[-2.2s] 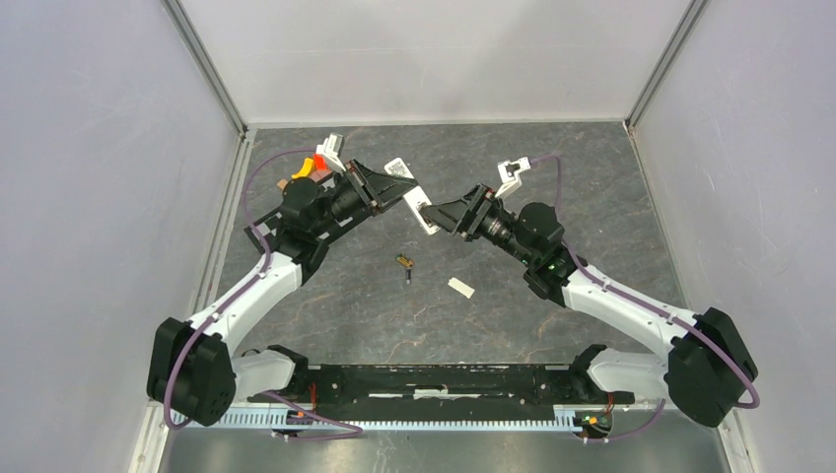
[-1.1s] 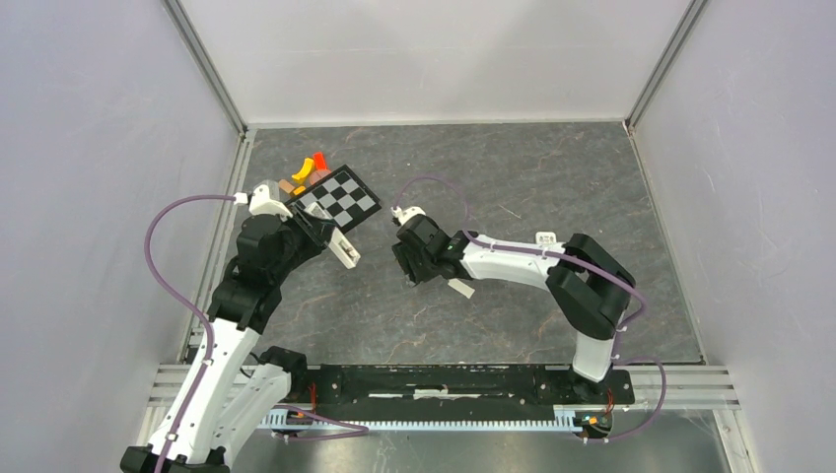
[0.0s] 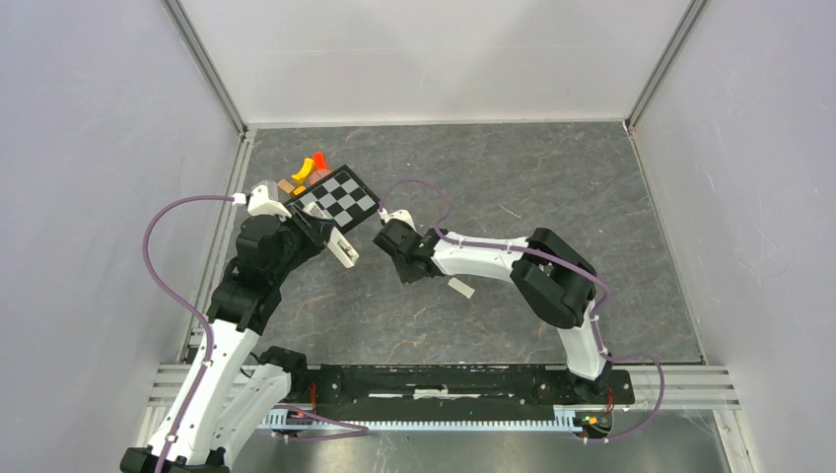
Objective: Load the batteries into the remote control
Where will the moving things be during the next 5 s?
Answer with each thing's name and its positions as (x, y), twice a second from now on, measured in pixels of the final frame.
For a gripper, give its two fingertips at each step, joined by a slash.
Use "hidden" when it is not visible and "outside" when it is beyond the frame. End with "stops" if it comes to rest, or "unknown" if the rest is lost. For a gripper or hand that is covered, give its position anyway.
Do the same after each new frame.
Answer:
white remote control: (333, 235) (345, 236) (368, 236) (386, 238) (403, 239) (405, 240) (405, 240) (406, 242) (407, 242) (407, 235) (406, 226)
robot's left gripper: (324, 224)/(330, 221) (333, 224)/(338, 222) (364, 225)/(368, 223) (392, 225)/(395, 223) (406, 227)/(407, 226) (406, 228)/(408, 227) (406, 229)/(408, 227) (406, 232)/(408, 230) (407, 233)/(408, 230) (408, 219)/(408, 215) (408, 215)/(408, 212)
robot's right gripper: (411, 274)/(411, 274) (423, 274)/(423, 274) (423, 251)/(423, 251) (425, 249)/(425, 249) (423, 246)/(423, 246) (421, 255)/(421, 255) (417, 259)/(421, 256) (420, 253)/(428, 248) (420, 251)/(448, 239) (424, 243)/(442, 245) (423, 239)/(435, 243)

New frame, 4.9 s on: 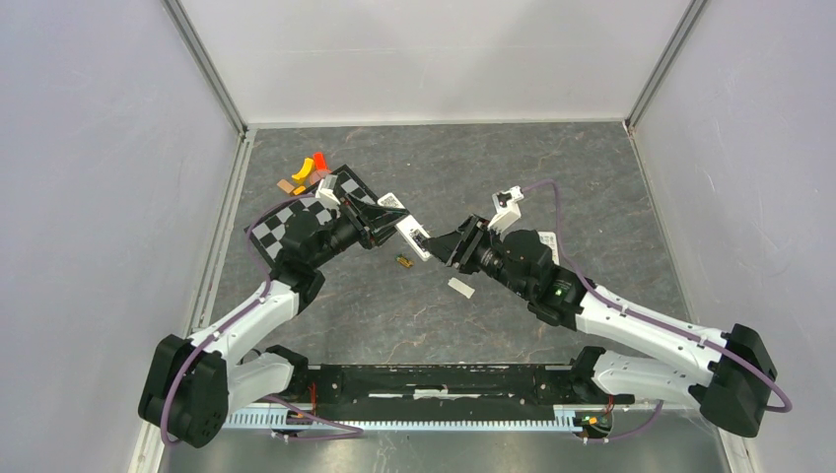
white remote control: (406, 226) (406, 227) (405, 226) (406, 227) (405, 227) (404, 231) (401, 236) (394, 238) (395, 243) (403, 250) (429, 257)
small dark battery: (418, 239) (418, 239) (418, 239) (418, 240) (417, 240) (415, 245) (411, 252) (405, 253) (405, 257) (412, 265) (435, 271)
white battery cover: (461, 287) (461, 287) (461, 287) (461, 287) (461, 287) (461, 287) (461, 287) (461, 287) (467, 287) (478, 285) (495, 287)
robot's left gripper: (408, 215)/(408, 212) (408, 216)/(408, 212) (408, 215)/(408, 212) (408, 216)/(408, 212) (407, 216)/(407, 212) (405, 219)/(406, 216) (402, 223)/(404, 221) (390, 225)/(393, 223) (389, 229)/(392, 227) (394, 234)/(397, 232) (431, 249)/(435, 247)
robot's right gripper: (424, 240)/(435, 243) (427, 239)/(439, 242) (419, 240)/(429, 244) (422, 238)/(434, 242) (421, 238)/(423, 240) (416, 237)/(424, 241) (437, 247)/(456, 234) (460, 287)/(483, 268) (461, 291)/(474, 276) (470, 285)/(473, 282) (498, 289)/(502, 287)

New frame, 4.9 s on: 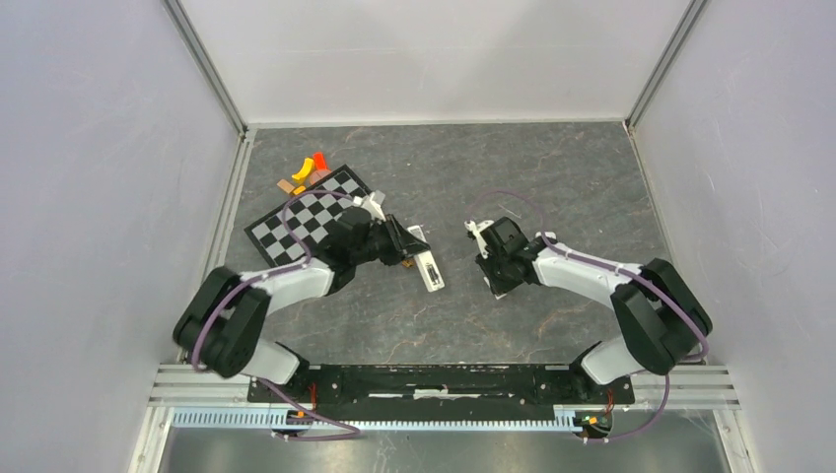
white remote control: (426, 259) (448, 244) (442, 248) stops
small dark battery: (432, 273) (456, 259) (452, 259) stops
robot's left gripper: (425, 249)/(428, 247) (446, 237)/(450, 234) (432, 246)/(444, 238) (419, 246)/(436, 233) (412, 235)/(436, 223) (408, 237)/(434, 226) stops

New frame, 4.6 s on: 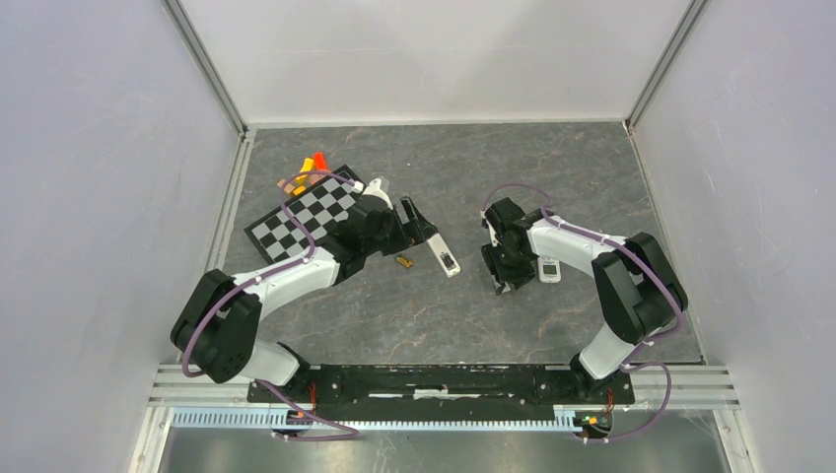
white battery cover: (499, 282) (499, 281) (498, 279) (494, 273) (470, 260) (469, 260) (469, 260) (488, 289) (495, 297) (503, 300) (511, 301)
robot's left gripper: (410, 238)/(435, 229) (410, 241)/(435, 231) (416, 241)/(440, 233) (434, 255)/(454, 246) (436, 258)/(456, 249) (423, 253)/(446, 244) (422, 254)/(445, 245) (422, 253)/(445, 245) (419, 249)/(442, 240) stops
robot's right gripper: (499, 292)/(514, 287) (502, 291)/(513, 288) (504, 289)/(510, 288) (501, 283)/(506, 282) (493, 278)/(506, 274) (460, 239)/(466, 238) (460, 250)/(464, 250) (482, 282)/(484, 280) (477, 296)/(480, 293) (498, 308)/(500, 306) (497, 303)/(515, 296)

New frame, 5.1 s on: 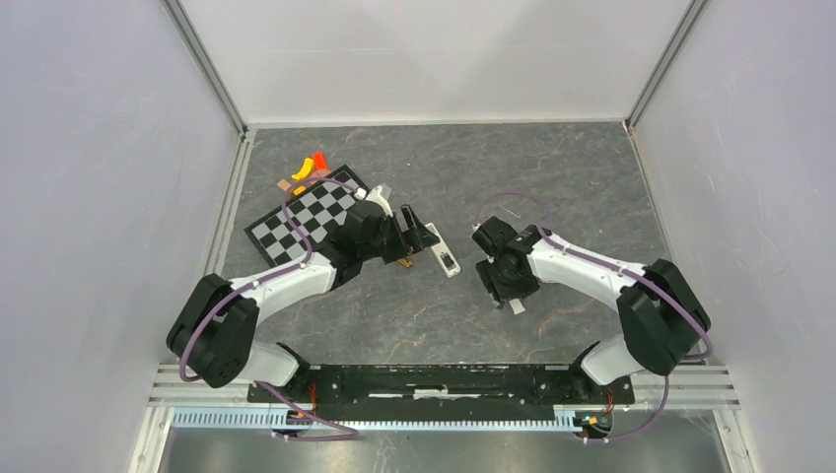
white battery cover: (513, 302) (515, 302) (516, 302) (516, 302) (505, 294) (492, 285) (480, 280) (478, 280) (476, 275) (469, 247) (465, 240)
robot's left gripper: (414, 248)/(437, 239) (412, 246)/(436, 237) (412, 245)/(436, 236) (415, 247)/(438, 238) (427, 257)/(448, 249) (448, 280)/(465, 273) (465, 279)/(477, 274) (476, 276)/(478, 276) (478, 272)/(478, 272) (472, 241)/(472, 241) (466, 232)/(466, 232)
robot's right gripper: (500, 305)/(520, 297) (513, 311)/(527, 305) (514, 312)/(526, 307) (516, 312)/(524, 309) (508, 306)/(515, 303) (494, 298)/(500, 296) (480, 295)/(486, 293) (476, 293)/(481, 291) (463, 282)/(487, 276) (467, 255)/(479, 259) (470, 245)/(472, 248)

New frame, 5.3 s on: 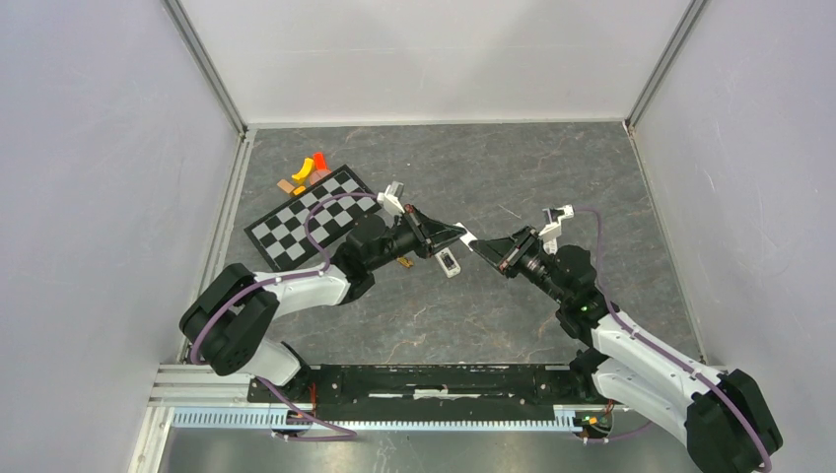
white battery cover: (465, 236) (464, 255) (453, 280) (459, 277) (467, 269) (455, 253) stops
robot's left gripper: (465, 230)/(465, 230) (427, 254)/(448, 240) (398, 257)/(422, 244) (401, 253)/(424, 240) (398, 252)/(422, 239) (401, 246)/(424, 235) (403, 241)/(424, 233) (402, 247)/(421, 241) stops
robot's right gripper: (470, 244)/(470, 244) (467, 261)/(467, 261) (450, 284)/(450, 284) (463, 278)/(463, 278) (471, 270)/(471, 270) (457, 253)/(457, 253) (461, 251)/(461, 251) (461, 249)/(461, 249) (460, 250)/(460, 250) (463, 253)/(463, 254) (466, 252)/(470, 254)

